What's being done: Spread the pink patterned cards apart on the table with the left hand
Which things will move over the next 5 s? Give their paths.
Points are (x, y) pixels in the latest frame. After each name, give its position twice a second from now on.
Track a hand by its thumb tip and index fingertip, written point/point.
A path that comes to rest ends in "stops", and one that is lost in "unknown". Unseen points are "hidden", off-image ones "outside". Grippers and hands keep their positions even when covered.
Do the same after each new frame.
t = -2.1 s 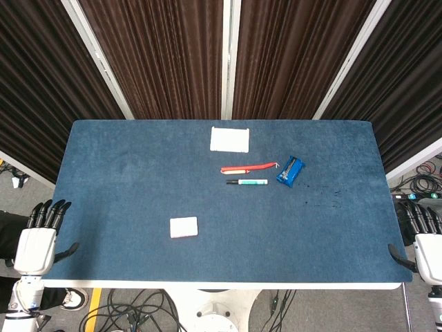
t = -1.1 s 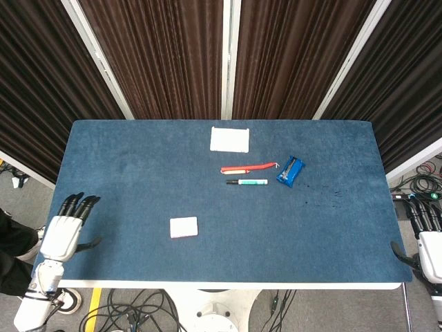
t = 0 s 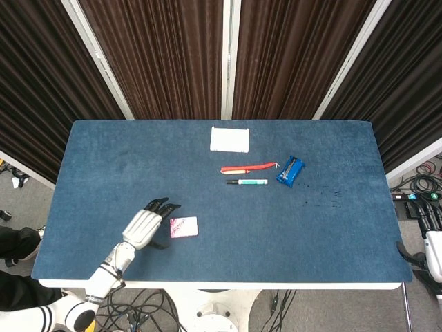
pink patterned card stack: (184, 227) (184, 227) (184, 227) (184, 227) (184, 226) (184, 226) (184, 225) (184, 225) (182, 224) (176, 216) (154, 203)
left robot hand: (168, 246)/(180, 206) (180, 243)/(190, 205) (183, 240)/(191, 206) (183, 238)/(189, 207) (183, 237)/(189, 208) (183, 236)/(187, 210) (183, 236)/(184, 216) (182, 236)/(181, 223) (181, 234)/(180, 222) (176, 226)/(173, 215) (154, 214)/(149, 203)

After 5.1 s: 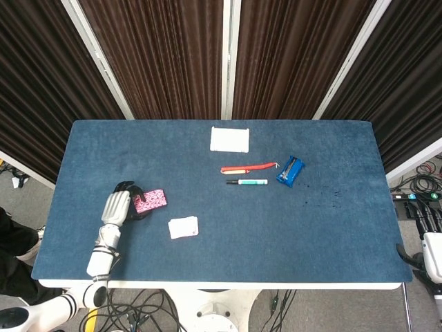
pink patterned card stack: (184, 228) (184, 228) (184, 228) (184, 228) (184, 228) (184, 228) (184, 227) (185, 227) (185, 227) (185, 224) (190, 216)
left robot hand: (149, 212)/(144, 201) (145, 216)/(140, 200) (151, 219)/(145, 184) (171, 238)/(173, 199) (182, 241)/(185, 205) (184, 239)/(187, 205) (184, 237)/(186, 207) (185, 237)/(185, 209) (186, 236)/(185, 213) (186, 234)/(185, 215) (190, 226)/(189, 207)
right robot hand: (397, 245)/(407, 203) (397, 244)/(406, 203) (398, 244)/(408, 202) (401, 243)/(414, 201) (405, 243)/(419, 201) (407, 244)/(423, 202) stops

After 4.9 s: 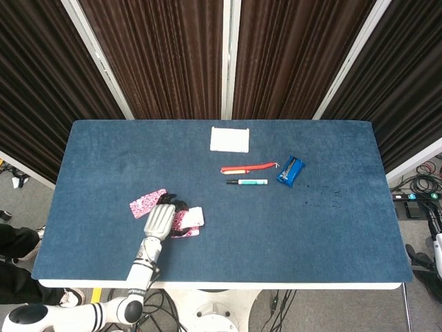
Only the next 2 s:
pink patterned card stack: (189, 219) (194, 205) (195, 199) stops
left robot hand: (189, 228)/(188, 210) (196, 216)/(193, 196) (196, 210)/(195, 185) (181, 206)/(181, 177) (139, 214)/(140, 183)
right robot hand: (407, 245)/(421, 203) (413, 245)/(429, 205) (414, 246)/(431, 205) (413, 246)/(429, 205) (404, 247)/(418, 205)

